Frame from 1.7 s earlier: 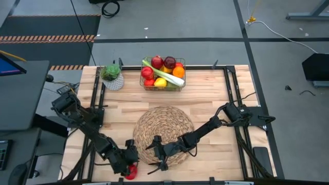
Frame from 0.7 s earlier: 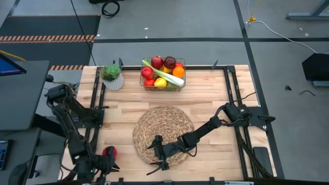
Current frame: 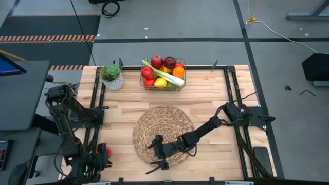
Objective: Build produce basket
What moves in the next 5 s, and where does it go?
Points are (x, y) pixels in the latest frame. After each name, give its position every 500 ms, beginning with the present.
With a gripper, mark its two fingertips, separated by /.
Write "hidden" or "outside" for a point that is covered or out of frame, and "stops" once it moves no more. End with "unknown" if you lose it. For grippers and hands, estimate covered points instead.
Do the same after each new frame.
red apple: (104, 153) (107, 158) (107, 163) (105, 165) (103, 166) (102, 166) (102, 165) (105, 162) (113, 153) (118, 146) (119, 149)
robot's left gripper: (112, 165)/(111, 167) (112, 164)/(111, 166) (112, 164)/(112, 166) (113, 163)/(113, 165) (113, 163)/(113, 165) (111, 166)/(111, 167) (96, 167)/(96, 167) (93, 169)/(93, 170) (102, 167)/(102, 167) (104, 148)/(104, 148) (111, 145)/(111, 145)

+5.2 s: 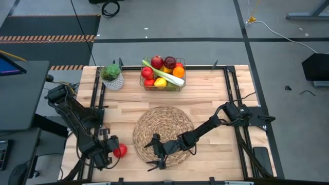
red apple: (120, 151) (128, 146) (121, 142) (120, 139) (125, 139) (123, 140) (129, 147) (128, 165) (127, 171) (132, 161) (139, 166)
robot's left gripper: (112, 146)/(112, 146) (115, 151)/(115, 151) (116, 149)/(116, 150) (115, 149)/(115, 149) (109, 145)/(109, 145) (112, 140)/(112, 141) (123, 148)/(123, 149) (126, 152)/(126, 152) stops
robot's right gripper: (146, 163)/(144, 148) (146, 163)/(144, 148) (142, 145)/(142, 131) (140, 146)/(139, 133) (138, 145)/(137, 132) (139, 143)/(137, 130) (144, 153)/(142, 140) (151, 164)/(148, 151) (151, 167)/(148, 154) (153, 172)/(149, 159) (151, 176)/(146, 162)

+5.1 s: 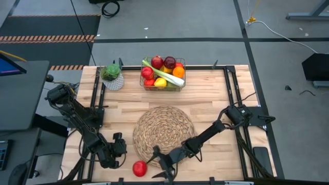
red apple: (140, 168) (140, 173) (136, 175) (136, 173) (135, 174) (134, 172) (134, 171) (134, 171) (136, 168) (138, 166) (143, 158)
robot's left gripper: (127, 153)/(127, 153) (127, 153)/(127, 153) (125, 154)/(125, 155) (124, 155)/(124, 156) (123, 171)/(123, 172) (123, 180)/(122, 184) (122, 175)/outside (130, 166)/(130, 178) (135, 162)/(135, 173) (142, 160)/(141, 172) (147, 149)/(148, 162)
robot's right gripper: (152, 178)/(145, 165) (148, 177)/(142, 164) (142, 181)/(137, 168) (140, 179)/(136, 166) (140, 179)/(135, 166) (140, 176)/(136, 163) (141, 176)/(137, 163) (140, 176)/(136, 163) (138, 175)/(135, 162) (136, 174)/(133, 161) (138, 168)/(134, 154)

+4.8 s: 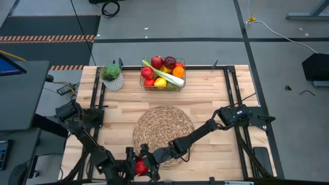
red apple: (141, 166) (145, 147) (162, 133) (172, 121) (173, 112) stops
robot's left gripper: (145, 158)/(145, 171) (145, 136)/(148, 147) (146, 122)/(149, 129) (143, 103)/(145, 109) (140, 106)/(142, 110) (150, 112)/(150, 113) (149, 111)/(149, 111) (152, 104)/(152, 104) (157, 100)/(157, 100) (162, 105)/(162, 105) (161, 106)/(161, 107)
robot's right gripper: (137, 173)/(133, 160) (140, 156)/(137, 143) (149, 141)/(146, 129) (160, 122)/(158, 109) (184, 113)/(186, 101) (180, 120)/(183, 109) (184, 117)/(188, 107) (183, 112)/(188, 102) (183, 109)/(187, 100) (179, 109)/(182, 99) (180, 111)/(183, 100)

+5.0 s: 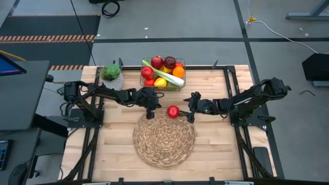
red apple: (173, 112) (167, 113) (164, 114) (165, 106) (167, 93) (170, 81) (169, 75) (164, 75) (160, 75) stops
robot's left gripper: (161, 106)/(161, 107) (161, 112)/(161, 113) (158, 111)/(158, 112) (158, 110)/(159, 111) (163, 101)/(164, 102) (158, 86)/(158, 86) (156, 84)/(156, 84) (155, 85)/(155, 85) (150, 92)/(150, 92) (145, 99)/(145, 99) (139, 110)/(139, 110)
robot's right gripper: (180, 111)/(183, 100) (173, 117)/(175, 107) (165, 119)/(167, 108) (165, 118)/(167, 107) (164, 109)/(167, 98) (168, 84)/(175, 75) (167, 84)/(173, 74) (164, 84)/(170, 74) (162, 91)/(168, 79) (172, 97)/(176, 86) (182, 103)/(184, 97)

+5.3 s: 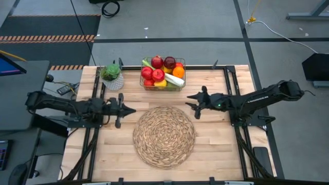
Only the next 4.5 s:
robot's left gripper: (137, 110)/(137, 110) (134, 113)/(134, 114) (134, 113)/(134, 113) (132, 113)/(132, 113) (127, 112)/(127, 112) (128, 111)/(128, 112) (129, 112)/(129, 112) (131, 109)/(131, 110) stops
robot's right gripper: (185, 102)/(187, 97) (192, 101)/(193, 96) (195, 103)/(196, 98) (196, 105)/(197, 100) (200, 106)/(201, 102) (202, 107)/(202, 102) stops

